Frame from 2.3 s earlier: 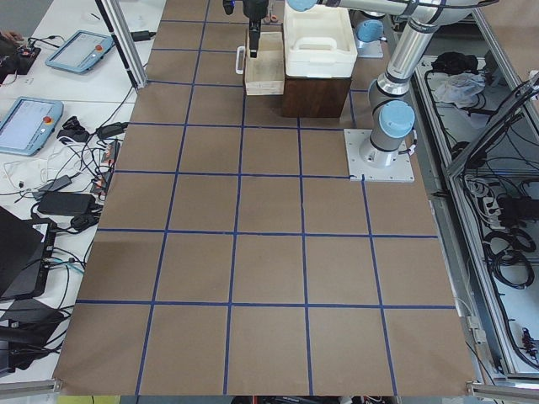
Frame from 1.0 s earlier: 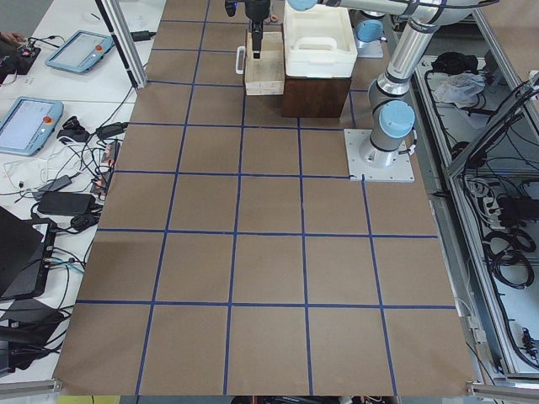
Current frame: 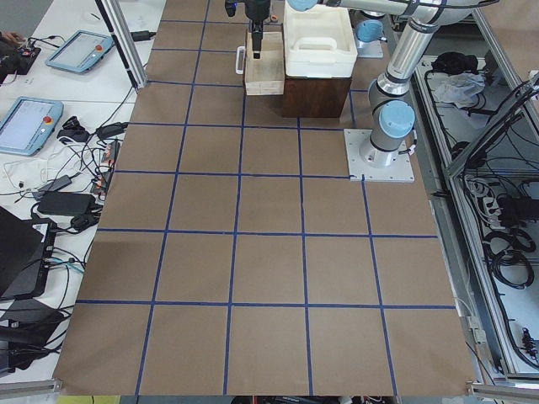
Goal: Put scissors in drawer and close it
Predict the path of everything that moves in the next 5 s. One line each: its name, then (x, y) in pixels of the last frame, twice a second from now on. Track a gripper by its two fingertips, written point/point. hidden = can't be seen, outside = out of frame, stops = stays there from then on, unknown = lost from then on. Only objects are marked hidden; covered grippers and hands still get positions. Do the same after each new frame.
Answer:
robot's right gripper: outside outside outside outside outside (276, 3)/(262, 2) (279, 5)/(266, 6) (281, 7)/(267, 7) (279, 11)/(266, 11) stops

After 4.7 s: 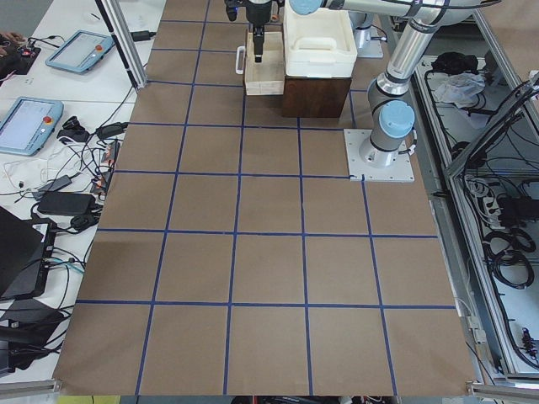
orange-handled scissors: (270, 15) (271, 15) (271, 14) hidden hidden hidden hidden (263, 24) (262, 42) (262, 59) (264, 64)
robot's right gripper: (277, 13)/(266, 12) (274, 12)/(268, 12) (273, 11)/(268, 10) (270, 2)/(265, 2) outside outside outside (266, 13)/(259, 13) (266, 40)/(260, 41) (267, 54)/(261, 55) (270, 57)/(262, 58)

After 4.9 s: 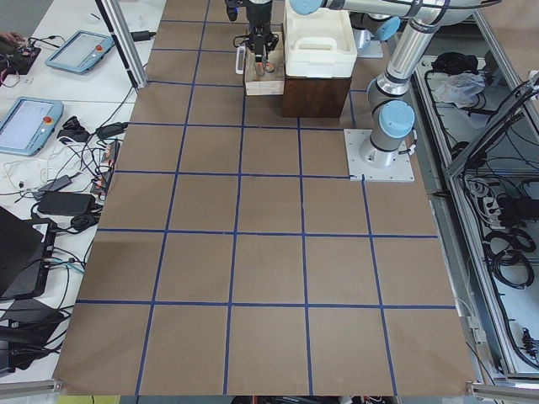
robot's left gripper: (259, 63)/(259, 45) (259, 63)/(259, 45) (259, 63)/(259, 45) (259, 63)/(259, 45) (259, 62)/(259, 45) (259, 62)/(259, 45) (255, 65)/(256, 48) (237, 62)/(239, 46) (222, 57)/(227, 40) (222, 60)/(229, 45) (230, 67)/(235, 52)
robot's right gripper: (269, 57)/(262, 58) (275, 50)/(255, 52) (274, 24)/(252, 21) outside outside outside outside stops

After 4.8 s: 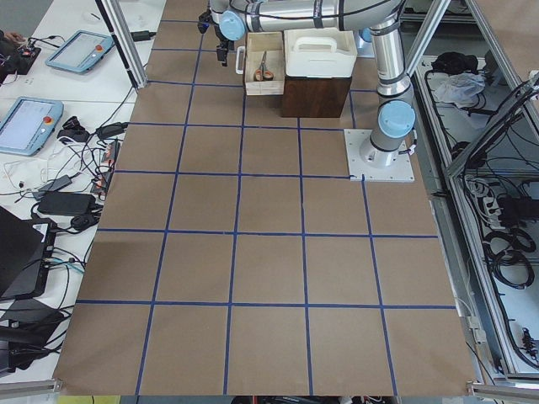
orange-handled scissors: (263, 69) (263, 69) (263, 69) (263, 69) (265, 69) (267, 69) (274, 69) (280, 69) hidden hidden hidden
wooden drawer with white handle: (264, 63) (264, 63) (264, 63) (264, 63) (266, 63) (268, 63) (275, 63) (282, 63) (286, 63) stops
robot's left gripper: (226, 66)/(232, 51) (232, 69)/(236, 54) (232, 67)/(233, 51) (235, 66)/(235, 51) (241, 63)/(241, 48) (246, 62)/(246, 47) (252, 63)/(253, 49) (259, 65)/(260, 52) (269, 63)/(270, 50) (269, 65)/(271, 52) (260, 64)/(261, 50)

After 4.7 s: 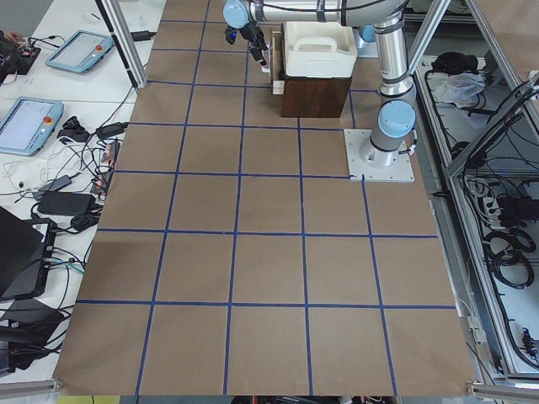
wooden drawer with white handle: (290, 63) (290, 63) (291, 63) (293, 63) (297, 63) stops
robot's left gripper: (267, 65)/(268, 52) (257, 65)/(258, 51) (256, 71)/(259, 57) (260, 70)/(263, 56) (266, 71)/(269, 57) (270, 71)/(272, 57) (271, 72)/(273, 57) (264, 67)/(266, 53) (250, 58)/(253, 45) (251, 51)/(255, 37) (251, 58)/(252, 40)

